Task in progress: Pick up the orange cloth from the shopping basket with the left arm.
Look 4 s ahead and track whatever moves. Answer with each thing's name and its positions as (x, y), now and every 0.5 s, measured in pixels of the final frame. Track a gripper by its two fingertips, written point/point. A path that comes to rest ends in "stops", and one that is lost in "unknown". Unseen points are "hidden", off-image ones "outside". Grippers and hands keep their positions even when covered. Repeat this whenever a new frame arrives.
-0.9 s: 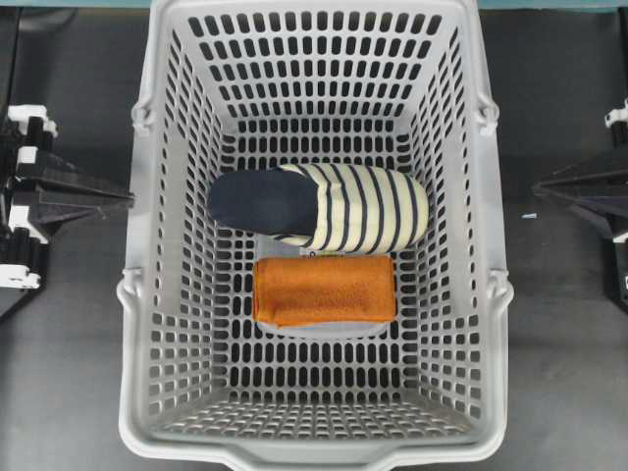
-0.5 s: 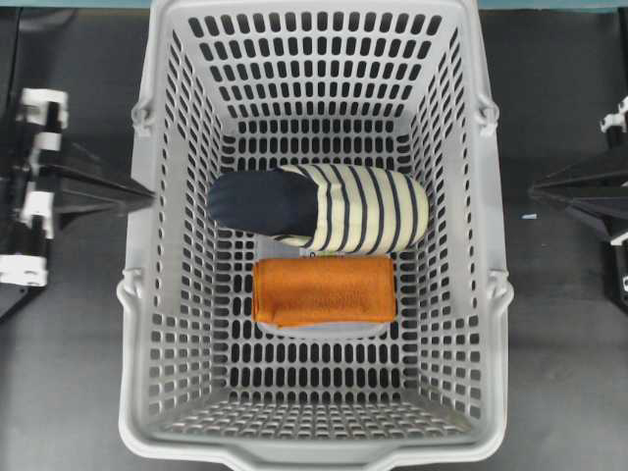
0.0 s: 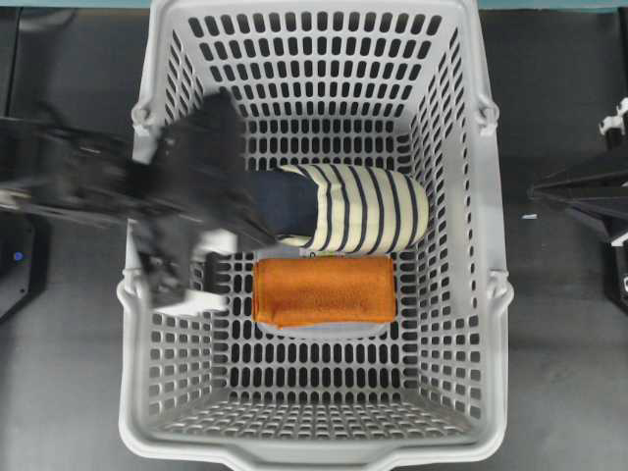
orange cloth: (324, 290) (324, 290) (324, 290) (324, 290) (321, 292) (314, 293) (314, 281) (320, 260) (326, 239)
robot's left gripper: (282, 229)/(281, 237) (336, 247)/(337, 284) (338, 262)/(344, 336) (351, 251)/(354, 324) (335, 265)/(337, 334) (336, 287)/(337, 306) (361, 273)/(361, 294) (372, 222)/(371, 250) (361, 219)/(361, 248)
robot's right gripper: (554, 198)/(553, 183) (565, 195)/(563, 179) (571, 194)/(569, 179) (569, 196)/(567, 181) (569, 196)/(567, 181) (566, 198)/(564, 183) (567, 198)/(565, 183) (575, 196)/(573, 181) (593, 197)/(591, 182)

